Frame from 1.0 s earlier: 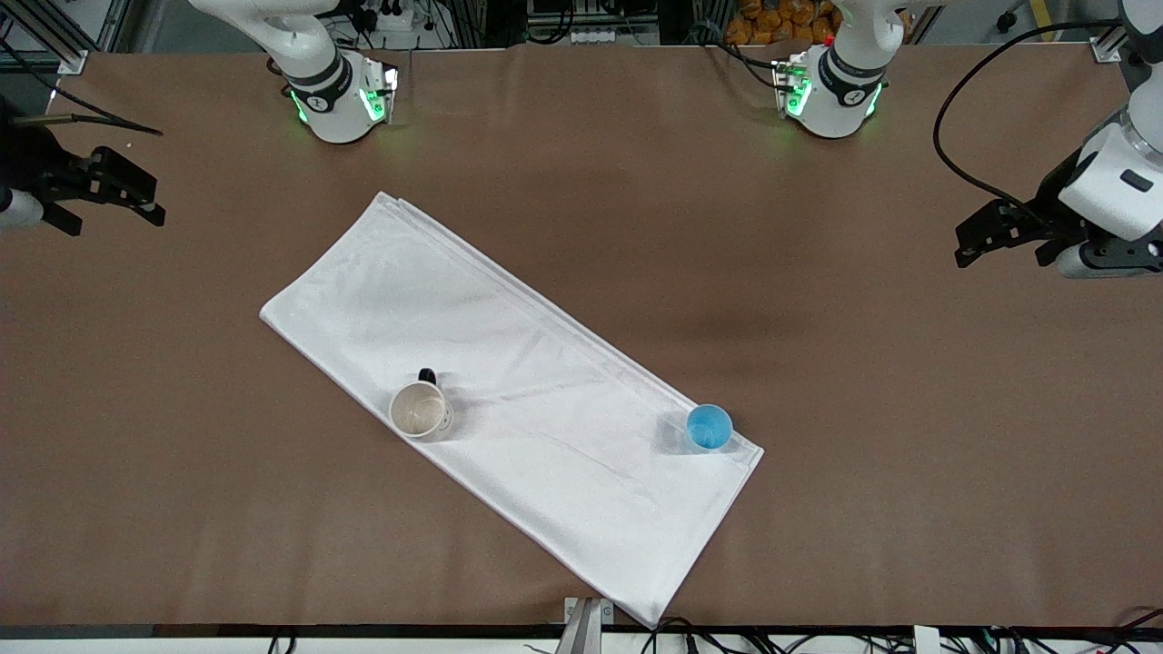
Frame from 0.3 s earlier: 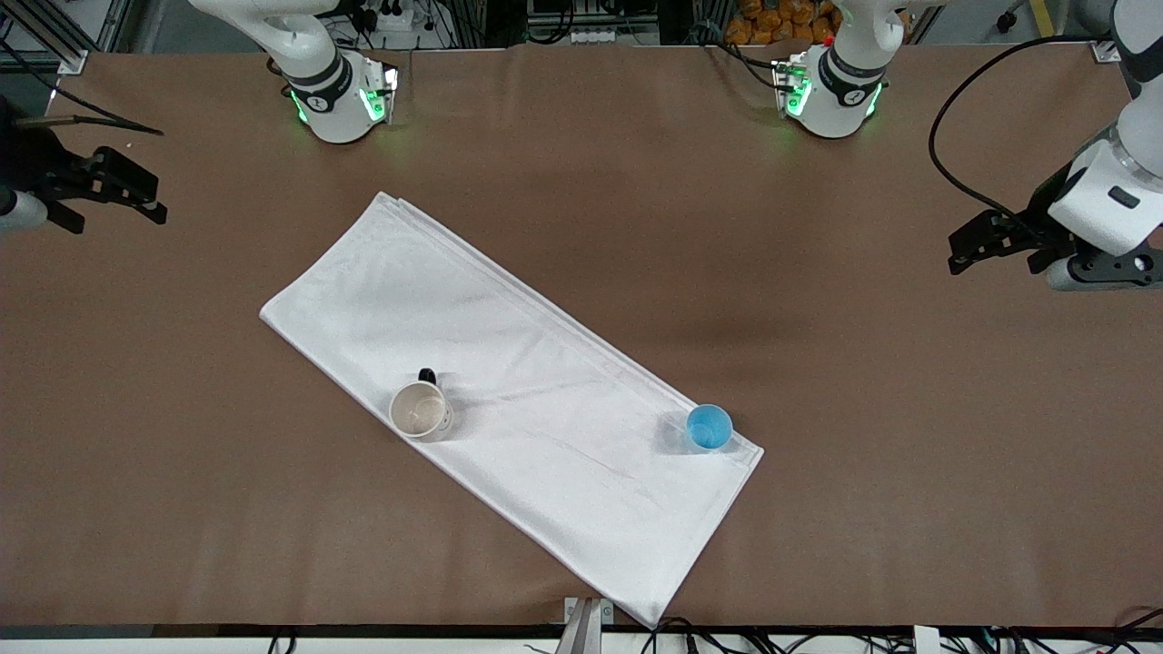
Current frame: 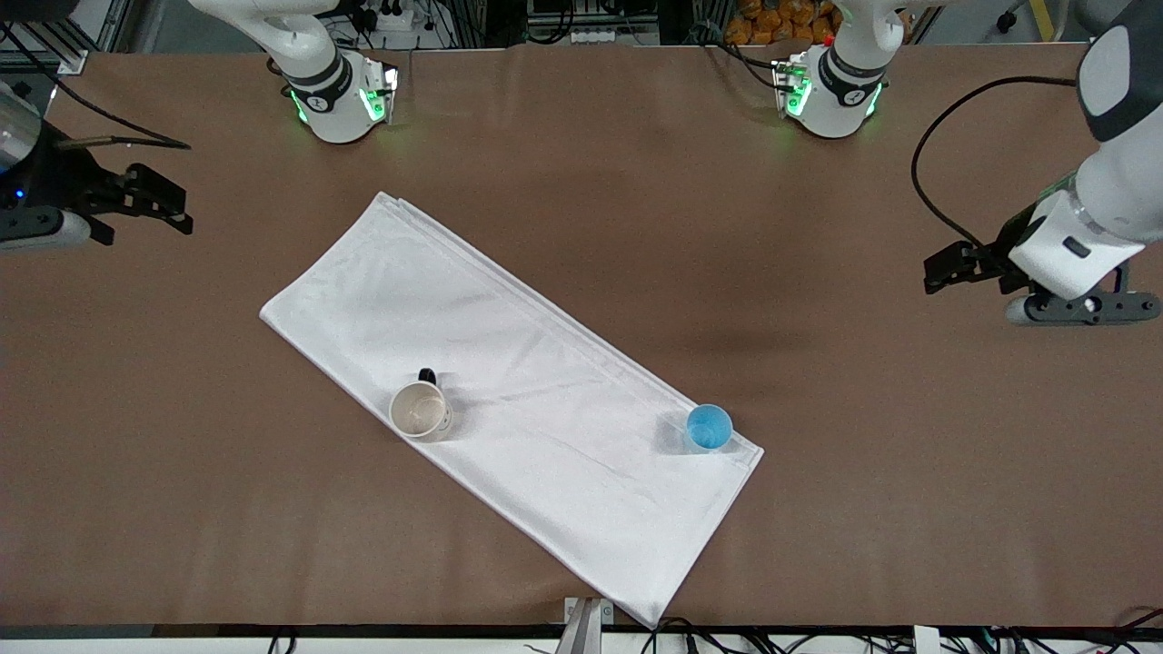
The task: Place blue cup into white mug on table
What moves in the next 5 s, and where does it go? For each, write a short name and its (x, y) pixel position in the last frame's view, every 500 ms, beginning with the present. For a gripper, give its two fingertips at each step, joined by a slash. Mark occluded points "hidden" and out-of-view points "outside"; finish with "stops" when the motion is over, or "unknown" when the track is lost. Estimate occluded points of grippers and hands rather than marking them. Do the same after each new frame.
white mug with black handle: (420, 409) (420, 409) (420, 409) (420, 409) (420, 409) (421, 410) (435, 411) (499, 385) (594, 336) (646, 313) (654, 312)
blue cup: (709, 429) (709, 429) (709, 429) (709, 429) (709, 429) (709, 429) (709, 430) (710, 426) (719, 378) (730, 330) (732, 313)
robot's left gripper: (930, 289)/(999, 287) (840, 357)/(901, 359) (769, 394)/(823, 390) (733, 406)/(784, 400) (722, 425)/(770, 418) (709, 435)/(752, 426) (715, 431)/(724, 428) (723, 429)/(725, 428) (734, 377)/(736, 376) (750, 330)/(752, 330) (750, 312)/(752, 312)
robot's right gripper: (115, 237)/(188, 228) (215, 278)/(280, 269) (320, 310)/(376, 305) (372, 349)/(421, 348) (397, 370)/(443, 368) (408, 384)/(437, 382) (422, 387)/(432, 386) (495, 355)/(506, 355) (596, 303)/(606, 303) (645, 283)/(655, 282) (648, 286)/(657, 285)

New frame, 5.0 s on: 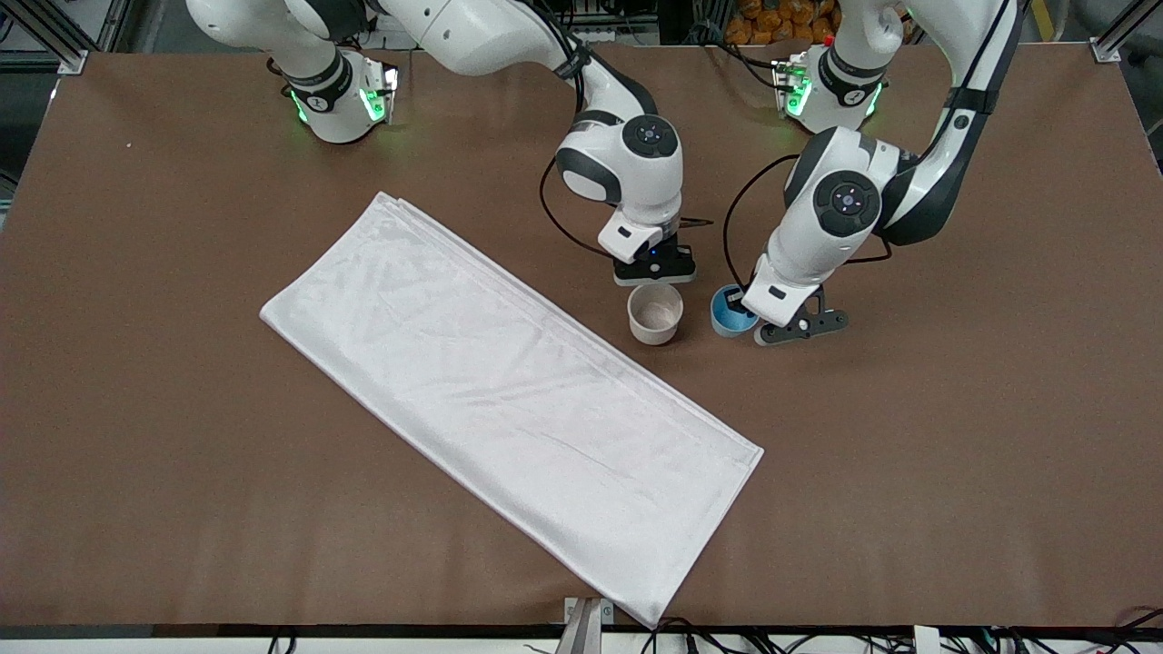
blue cup: (732, 312) (727, 309) (711, 302) (686, 300) (651, 311) stops
robot's left gripper: (750, 312)/(752, 312) (744, 310)/(746, 310) (727, 302)/(729, 302) (704, 299)/(706, 298) (666, 308)/(668, 307) (667, 311)/(669, 310) (656, 316)/(685, 308) (715, 362)/(766, 349) (855, 382)/(913, 376) (969, 288)/(1041, 281) (982, 243)/(1058, 238)
robot's right gripper: (648, 286)/(657, 285) (634, 286)/(672, 284) (639, 264)/(688, 262) (621, 235)/(676, 235) (576, 202)/(642, 202) (446, 174)/(524, 174) (216, 172)/(302, 170) (103, 203)/(188, 206) (112, 227)/(189, 224) (133, 246)/(207, 242) (127, 246)/(201, 243)

